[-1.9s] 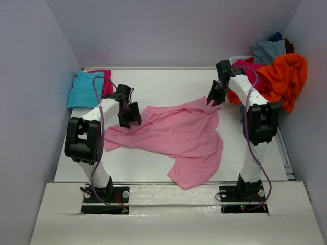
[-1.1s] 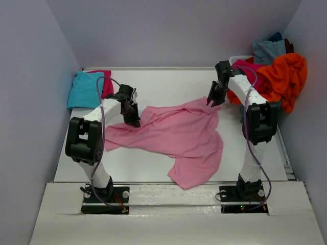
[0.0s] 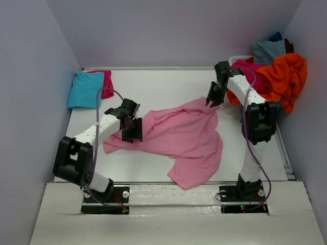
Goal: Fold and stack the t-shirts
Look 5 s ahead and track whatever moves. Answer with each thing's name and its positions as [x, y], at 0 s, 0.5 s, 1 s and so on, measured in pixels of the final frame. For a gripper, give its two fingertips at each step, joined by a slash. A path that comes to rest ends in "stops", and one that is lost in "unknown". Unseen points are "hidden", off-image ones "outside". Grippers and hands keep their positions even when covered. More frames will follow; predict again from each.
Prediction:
robot's left gripper: [133, 141]/[142, 140] [133, 132]/[145, 130] [132, 127]/[143, 126] [131, 126]/[140, 124] [135, 125]/[138, 125] [136, 124]/[136, 124] [137, 122]/[137, 122] stops
robot's right gripper: [206, 105]/[210, 107] [206, 105]/[210, 107] [206, 104]/[210, 106] [206, 104]/[210, 106] [206, 104]/[210, 106] [206, 110]/[211, 111] [204, 110]/[212, 113] [210, 109]/[219, 111] [214, 98]/[222, 100] [216, 106]/[225, 109] [218, 109]/[222, 110]

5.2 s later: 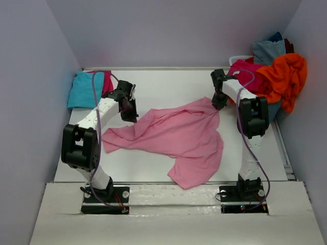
pink t-shirt: [176, 138] [176, 138] [175, 137] [172, 135] [170, 132] [168, 129] [166, 127] [166, 128] [167, 130] [167, 132] [168, 133]
robot's left gripper: [136, 121]/[136, 121] [134, 119]/[134, 119] [130, 101]/[130, 101] [121, 96]/[121, 96] [115, 87]/[115, 87] [115, 88]/[115, 88] [106, 89]/[106, 89] [109, 91]/[109, 91] [110, 94]/[110, 94] [111, 102]/[111, 102] [111, 107]/[111, 107]
robot's right gripper: [219, 109]/[221, 109] [219, 108]/[219, 108] [219, 97]/[219, 97] [219, 88]/[219, 88] [218, 82]/[218, 82] [214, 88]/[214, 88] [216, 78]/[216, 78] [212, 84]/[213, 84] [215, 87]/[215, 87] [210, 99]/[210, 99] [211, 108]/[211, 108]

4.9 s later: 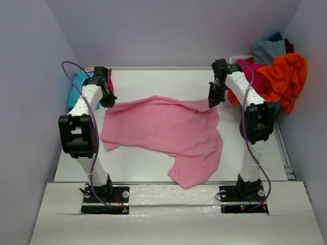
robot's left gripper: [111, 106]/[111, 106] [107, 113]/[107, 113] [104, 113]/[104, 113] [104, 115]/[104, 115] [104, 121]/[110, 116] [101, 120]/[110, 112] [103, 117]/[110, 110] [107, 112]/[114, 105] [104, 115]/[111, 108] [101, 116]/[108, 108] [107, 119]/[113, 113]
robot's right gripper: [210, 108]/[210, 108] [213, 112]/[213, 112] [217, 114]/[217, 114] [220, 112]/[220, 112] [220, 112]/[221, 112] [219, 112]/[220, 112] stops

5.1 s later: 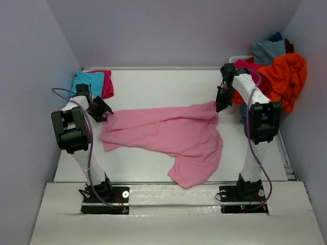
pink t-shirt: [169, 137] [169, 137] [169, 137] [169, 137] [168, 137] [166, 135] [166, 133] stops
robot's left gripper: [107, 119]/[112, 113] [102, 117]/[109, 111] [105, 117]/[111, 111] [107, 115]/[109, 113] [106, 114]/[106, 114] [102, 103]/[102, 103] [103, 107]/[108, 101] [96, 103]/[104, 96] [108, 97]/[117, 90] [114, 110]/[124, 105] [115, 118]/[124, 113]
robot's right gripper: [217, 112]/[217, 112] [217, 112]/[217, 112] [217, 112]/[217, 112] [217, 112]/[217, 112] [217, 112]/[217, 112] [216, 112]/[216, 112] [209, 111]/[214, 113] [205, 109]/[214, 112] [201, 106]/[209, 109] [196, 106]/[202, 108] [195, 112]/[200, 114]

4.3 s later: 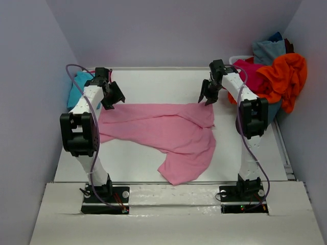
pink t-shirt: [166, 133] [165, 132] [165, 130] [166, 127] [168, 124] [169, 124] [170, 124] [169, 124] [169, 124] [168, 124] [167, 125]
robot's left gripper: [114, 108]/[124, 102] [114, 113]/[123, 108] [115, 117]/[125, 112] [116, 110]/[125, 105] [121, 106]/[131, 101] [126, 110]/[136, 106] [127, 111]/[137, 107] [124, 108]/[133, 103] [120, 107]/[129, 102] stops
robot's right gripper: [198, 102]/[205, 105] [195, 111]/[200, 113] [195, 111]/[200, 113] [195, 103]/[200, 106] [205, 93]/[210, 97] [205, 90]/[210, 94] [203, 92]/[208, 95] [195, 109]/[201, 112] [198, 121]/[204, 124] [195, 125]/[201, 128] [197, 128]/[203, 132]

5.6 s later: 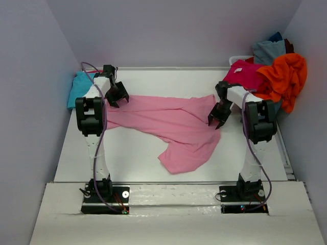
robot's left gripper: [118, 107]/[128, 102] [119, 107]/[128, 102] [122, 104]/[132, 99] [130, 97]/[141, 93] [145, 100]/[155, 98] [152, 103]/[163, 102] [153, 106]/[164, 105] stops
robot's right gripper: [211, 125]/[217, 129] [212, 116]/[218, 119] [208, 114]/[214, 117] [197, 119]/[203, 121] [197, 116]/[203, 118] [202, 121]/[208, 123] [206, 120]/[213, 122] [210, 116]/[216, 118] [210, 117]/[216, 119] [211, 121]/[217, 123] [210, 116]/[216, 117]

